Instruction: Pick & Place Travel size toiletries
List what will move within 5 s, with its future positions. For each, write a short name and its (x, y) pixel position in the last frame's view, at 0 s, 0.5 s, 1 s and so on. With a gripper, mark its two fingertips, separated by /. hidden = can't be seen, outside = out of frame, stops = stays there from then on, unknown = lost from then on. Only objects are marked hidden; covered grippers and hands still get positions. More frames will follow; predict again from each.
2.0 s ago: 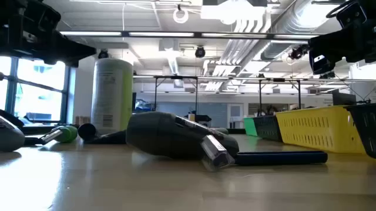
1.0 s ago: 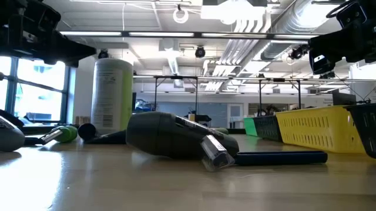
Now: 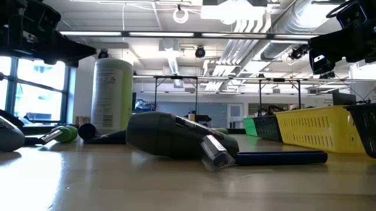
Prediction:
robot's left gripper: (94, 57)/(94, 57) (94, 57)/(94, 57) (94, 57)/(94, 57) (94, 57)/(94, 57) (94, 57)/(94, 57) (94, 57)/(94, 57) (94, 57)/(94, 57) (95, 54)/(94, 54) (95, 52)/(94, 52) (98, 46)/(97, 45) (108, 55)/(108, 55)
robot's right gripper: (310, 43)/(310, 43) (310, 43)/(310, 43) (310, 42)/(310, 43) (310, 43)/(310, 43) (308, 44)/(308, 44) (308, 40)/(308, 40) (310, 32)/(310, 32) (310, 31)/(310, 32) (310, 20)/(310, 20) (300, 29)/(300, 29) (299, 29)/(299, 29)

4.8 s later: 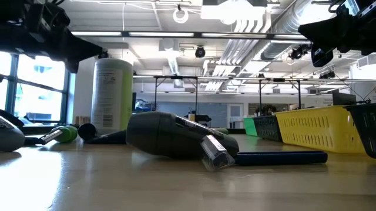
robot's left gripper: (103, 52)/(103, 51) (116, 53)/(116, 52) (125, 57)/(124, 57) (116, 52)/(115, 52) (103, 50)/(103, 50) (103, 57)/(100, 55) (105, 64)/(92, 54) (112, 62)/(102, 54) (117, 81)/(111, 80) (124, 113)/(119, 111) (123, 138)/(117, 141)

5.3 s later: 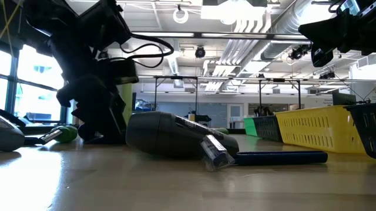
dark flat toiletry tube: (113, 138) (114, 138) (117, 137) (124, 116) (132, 89) (142, 61) (154, 32) (163, 9) stops
robot's left gripper: (125, 145)/(118, 150) (123, 146)/(117, 151) (122, 148)/(118, 150) (123, 146)/(119, 148) (134, 110)/(131, 109) (151, 58)/(150, 52) (169, 4)/outside (169, 12)/(170, 2) stops
robot's right gripper: (300, 29)/(300, 29) (300, 29)/(300, 29) (300, 29)/(300, 29) (300, 29)/(299, 29) (300, 29)/(300, 29) (300, 24)/(300, 24) outside (287, 0)/(287, 0) outside outside outside

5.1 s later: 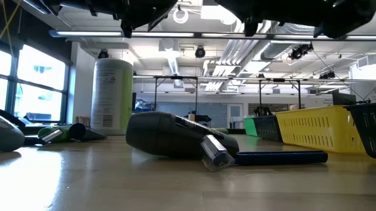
dark flat toiletry tube: (163, 12) (163, 12) (163, 12) (171, 13) (177, 14) (180, 16) stops
robot's left gripper: (168, 15)/(170, 5) (168, 17)/(169, 7) (168, 16)/(169, 7) (172, 13)/(174, 3) (184, 15)/(185, 5) (185, 20)/(186, 10) (185, 21)/(186, 11) (185, 22)/(186, 12) (184, 23)/(186, 14) (184, 23)/(186, 14) (183, 28)/(186, 15)
robot's right gripper: outside outside/(193, 3) outside/(184, 10) outside/(183, 8) outside/(182, 10) outside/(183, 11) outside/(183, 7) outside/(183, 5) stops

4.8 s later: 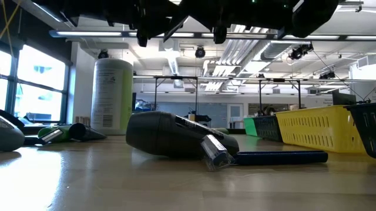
dark flat toiletry tube: (179, 19) (178, 18) (195, 23) (213, 27) (254, 26) (261, 62) (263, 98) hidden hidden hidden hidden
robot's left gripper: (183, 27)/(186, 17) (181, 20)/(184, 5) (168, 11)/outside (167, 13)/outside (167, 14)/outside stops
robot's right gripper: outside/(183, 5) outside/(183, 5) (183, 7)/(184, 15) (212, 8)/(215, 14) (251, 10)/(255, 13) (254, 52)/(260, 52) (253, 87)/(259, 86) (254, 103)/(260, 102) (254, 103)/(264, 100) (243, 78)/(251, 78) (228, 50)/(229, 55)

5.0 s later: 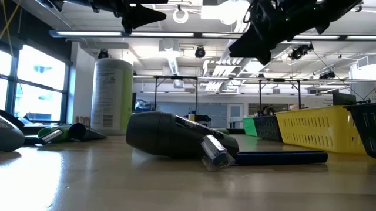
robot's left gripper: (167, 16)/(169, 2) (166, 18)/(168, 3) (165, 19)/(167, 5) (146, 11)/(145, 1) (142, 13)/(143, 9) (141, 23)/(141, 22) stops
robot's right gripper: (228, 50)/(229, 55) (227, 35)/(226, 40) (222, 36)/(220, 41) (219, 34)/(217, 39) (218, 37)/(217, 41) (216, 32)/(215, 36) (211, 34)/(211, 38) (205, 88)/(205, 88) (214, 111)/(214, 108) (213, 130)/(212, 123) (218, 132)/(215, 130)

